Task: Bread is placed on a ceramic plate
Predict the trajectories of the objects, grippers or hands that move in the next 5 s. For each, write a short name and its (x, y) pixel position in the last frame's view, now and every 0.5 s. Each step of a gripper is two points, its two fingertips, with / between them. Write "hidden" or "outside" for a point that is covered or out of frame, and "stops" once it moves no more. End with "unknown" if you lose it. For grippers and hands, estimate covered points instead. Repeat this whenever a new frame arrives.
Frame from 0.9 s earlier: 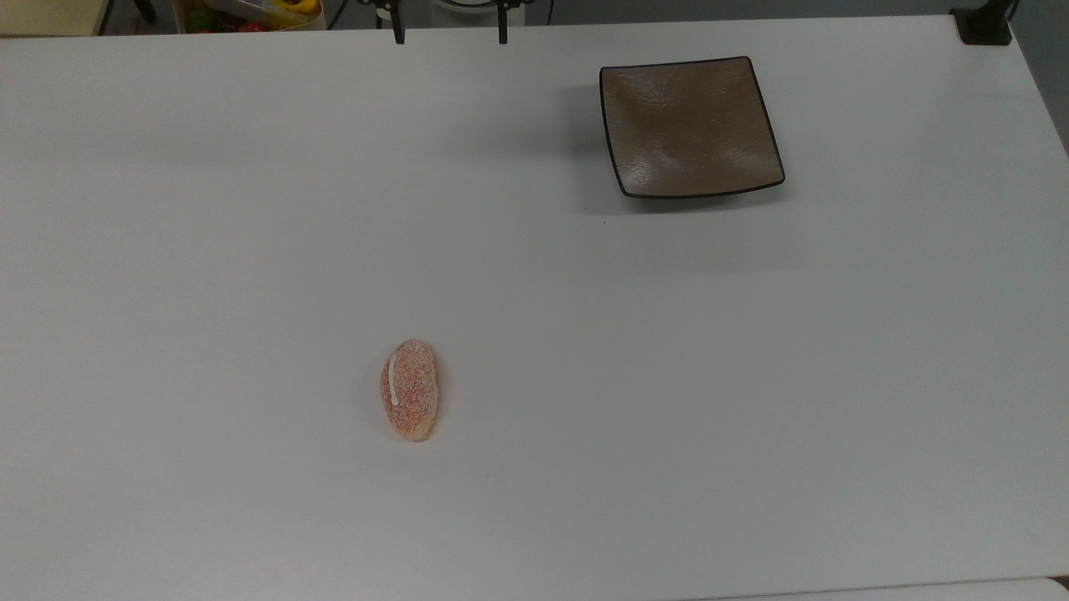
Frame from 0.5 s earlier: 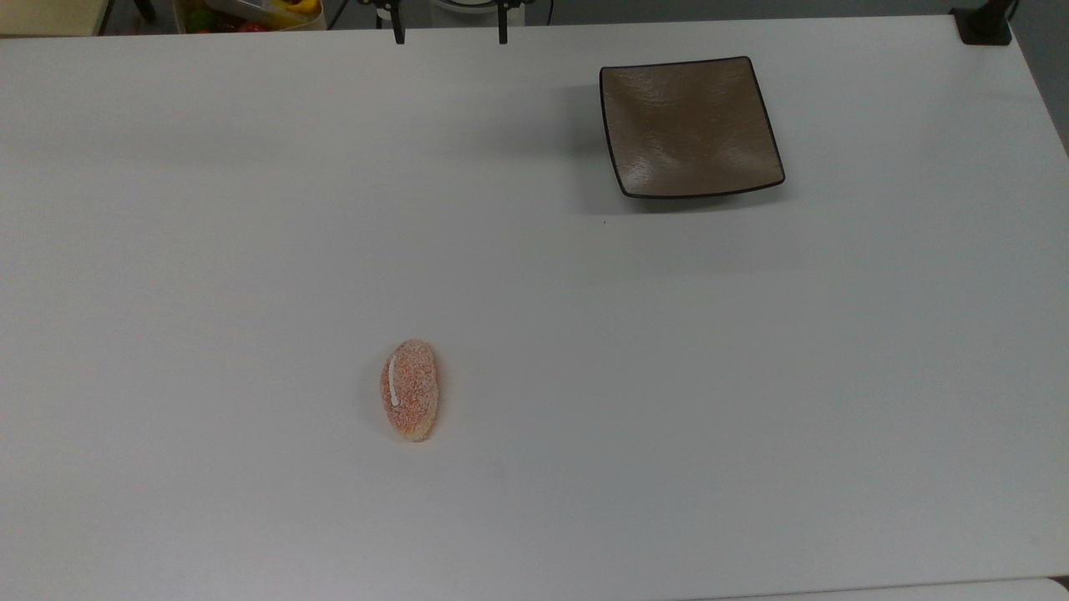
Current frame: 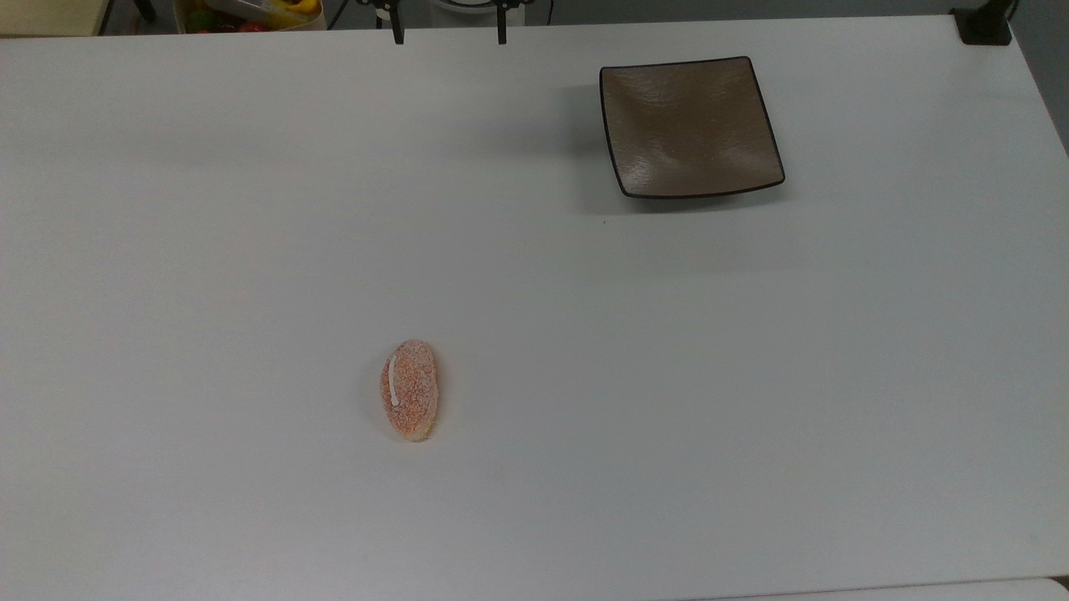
oval bread roll: (409, 391) (409, 391) (409, 391) (409, 391) (409, 391) (409, 391) (409, 391) (409, 391) (403, 392) (394, 385) (391, 284)
gripper: (405, 39)/(497, 39) (408, 50)/(498, 50) (407, 85)/(496, 84) (376, 188)/(468, 189) (343, 298)/(433, 302) (348, 349)/(433, 352) (360, 380)/(439, 382) (366, 385)/(441, 386) (382, 391)/(428, 391) (375, 384)/(414, 384) (369, 283)/(413, 284)

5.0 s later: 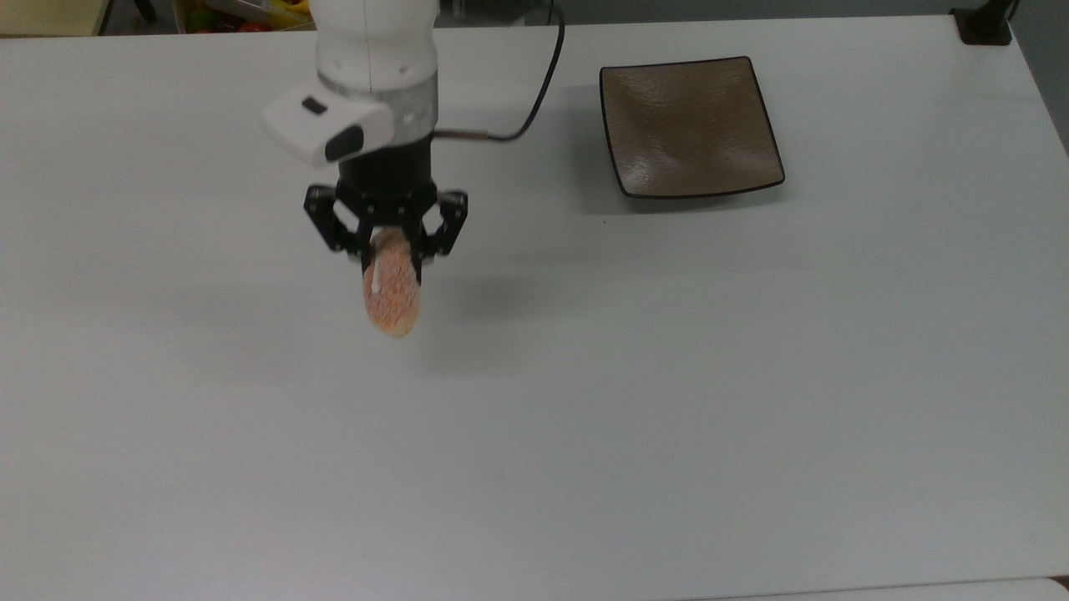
oval bread roll: (391, 282) (437, 152) (509, 59) (625, 27) (704, 66) (698, 115) (685, 139) (675, 135) stops
gripper: (370, 280)/(413, 282) (405, 125)/(454, 125) (472, 46)/(517, 41) (600, 24)/(641, 13) (688, 64)/(725, 56) (676, 113)/(710, 109) (662, 136)/(698, 134) (651, 118)/(716, 120) (617, 45)/(693, 61) (557, 26)/(644, 46) (461, 1)/(553, 16)

